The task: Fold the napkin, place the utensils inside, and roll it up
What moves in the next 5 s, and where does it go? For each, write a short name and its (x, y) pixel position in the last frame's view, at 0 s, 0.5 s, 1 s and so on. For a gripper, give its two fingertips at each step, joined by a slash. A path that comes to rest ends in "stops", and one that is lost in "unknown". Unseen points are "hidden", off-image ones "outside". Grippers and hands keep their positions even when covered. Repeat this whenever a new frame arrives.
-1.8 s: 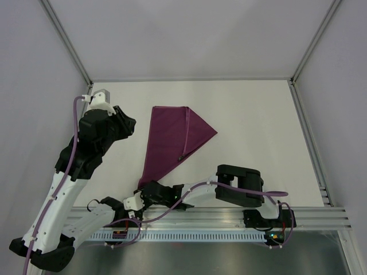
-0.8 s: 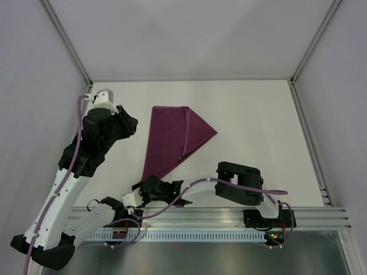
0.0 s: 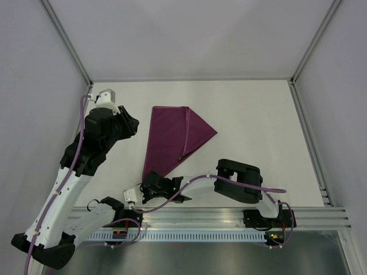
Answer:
purple cloth napkin: (172, 137) (173, 136) (176, 133) (178, 131) (179, 130) (180, 129) stops
robot's left gripper: (133, 122)/(137, 121) (133, 122)/(138, 121) (139, 120)/(144, 119) (144, 119)/(149, 119) (147, 120)/(152, 119) (154, 124)/(159, 123) (164, 137)/(167, 136) (175, 146)/(179, 146) (184, 147)/(187, 147) (189, 147)/(192, 147) (190, 147)/(193, 147)
robot's right gripper: (141, 186)/(141, 185) (144, 177)/(144, 177) (162, 145)/(162, 145) (184, 130)/(184, 130) (192, 127)/(192, 127) (198, 125)/(198, 125) (200, 127)/(200, 127) (207, 129)/(210, 126) (207, 130)/(212, 127) (209, 127)/(215, 124) (208, 131)/(214, 127)

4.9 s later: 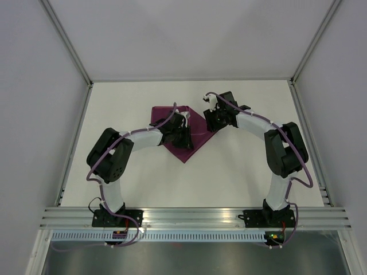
purple cloth napkin: (182, 129) (182, 129) (182, 129) (182, 129) (182, 129) (187, 128) (194, 127) stops
robot's left gripper: (189, 147)/(193, 147) (191, 146)/(194, 146) (191, 143)/(195, 143) (192, 140)/(196, 140) (191, 141)/(195, 141) (191, 139)/(196, 139) (193, 139)/(197, 140) (193, 138)/(200, 140) (176, 105)/(185, 105) (164, 116)/(174, 115) (160, 115)/(170, 114)
robot's right gripper: (208, 129)/(214, 126) (209, 132)/(214, 129) (210, 131)/(215, 129) (209, 130)/(216, 126) (210, 132)/(216, 128) (214, 142)/(220, 138) (215, 150)/(221, 147) (218, 138)/(225, 134) (215, 139)/(220, 130) (201, 155)/(201, 142) (197, 154)/(197, 141)

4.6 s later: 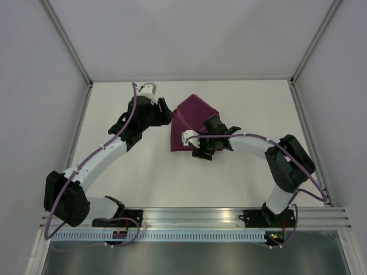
purple cloth napkin: (196, 127) (196, 127) (196, 127) (196, 127) (195, 127) (195, 128) (202, 135) (207, 138) (209, 141) stops
robot's left gripper: (162, 114)/(173, 114) (159, 115)/(169, 114) (159, 115)/(169, 114) (159, 117)/(169, 117) (158, 123)/(167, 123) (159, 132)/(165, 133) (179, 151)/(185, 155) (190, 150)/(200, 162) (199, 154)/(205, 170) (202, 153)/(205, 167) (206, 161)/(206, 165)
robot's right gripper: (199, 157)/(200, 144) (196, 152)/(196, 140) (196, 149)/(195, 141) (196, 149)/(195, 145) (195, 149)/(195, 147) (195, 150)/(195, 148) (200, 156)/(200, 155) (204, 162)/(204, 161) (207, 163)/(207, 163) stops

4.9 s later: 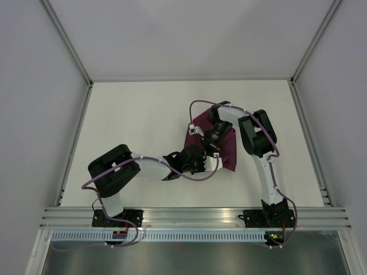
purple cloth napkin: (212, 141) (214, 140) (212, 142) (211, 145) (210, 146) (210, 147) (205, 148) (203, 149) stops
robot's left gripper: (205, 161)/(206, 165) (209, 163)/(209, 164) (209, 164)/(209, 165) (208, 167)/(208, 168) (208, 168)/(209, 169) (209, 169)/(209, 169) (207, 170)/(208, 170) (207, 172)/(207, 172) (205, 172)/(205, 172) (203, 172)/(204, 171) (201, 165)/(203, 166)
robot's right gripper: (208, 163)/(208, 163) (211, 162)/(211, 162) (210, 159)/(211, 156) (218, 141)/(220, 136) (229, 150)/(230, 143) (221, 166)/(222, 155) (215, 174)/(214, 162) (211, 174)/(209, 164) (208, 172)/(207, 165) (207, 171)/(206, 169) (206, 171)/(205, 168)

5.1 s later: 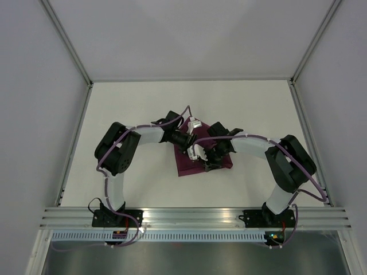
purple cloth napkin: (201, 150) (206, 152) (212, 156) (213, 155) (215, 155) (217, 154) (215, 156) (211, 157) (208, 157) stops
robot's left gripper: (199, 159)/(200, 160) (190, 150)/(193, 152) (204, 159)/(207, 165) (212, 173)/(214, 180) (215, 177)/(215, 178) (217, 178)/(217, 178) (215, 176)/(215, 176) (211, 177)/(211, 177) (209, 179)/(209, 179) (209, 179)/(209, 180) (206, 173)/(208, 174)
robot's right gripper: (206, 170)/(205, 168) (210, 173)/(209, 171) (215, 178)/(215, 177) (216, 178)/(215, 177) (217, 177)/(216, 176) (217, 174)/(217, 170) (223, 144)/(226, 138) (224, 170)/(225, 160) (216, 183)/(215, 171) (212, 179)/(212, 176) (211, 176)/(211, 174)

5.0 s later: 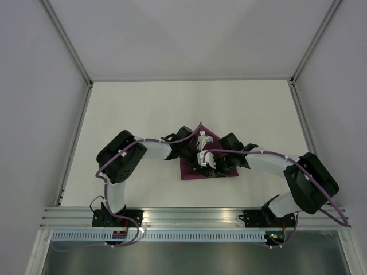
purple cloth napkin: (208, 156) (208, 156) (209, 157) (210, 158) (210, 159) (210, 159) (210, 159) (212, 162) (214, 164) stops
robot's left gripper: (206, 174)/(208, 175) (199, 160)/(202, 162) (199, 163)/(203, 167) (210, 173)/(213, 181) (210, 171)/(213, 180) (213, 177)/(213, 179) (214, 177)/(215, 179) (213, 177)/(214, 179) (215, 181)/(216, 183) stops
robot's right gripper: (211, 176)/(211, 174) (212, 174)/(212, 173) (213, 176)/(212, 175) (214, 178)/(214, 177) (214, 178)/(214, 178) (215, 178)/(215, 178) (214, 168)/(214, 162) (222, 163)/(223, 154) (221, 186)/(219, 174) (217, 185)/(216, 176) (218, 185)/(217, 179)

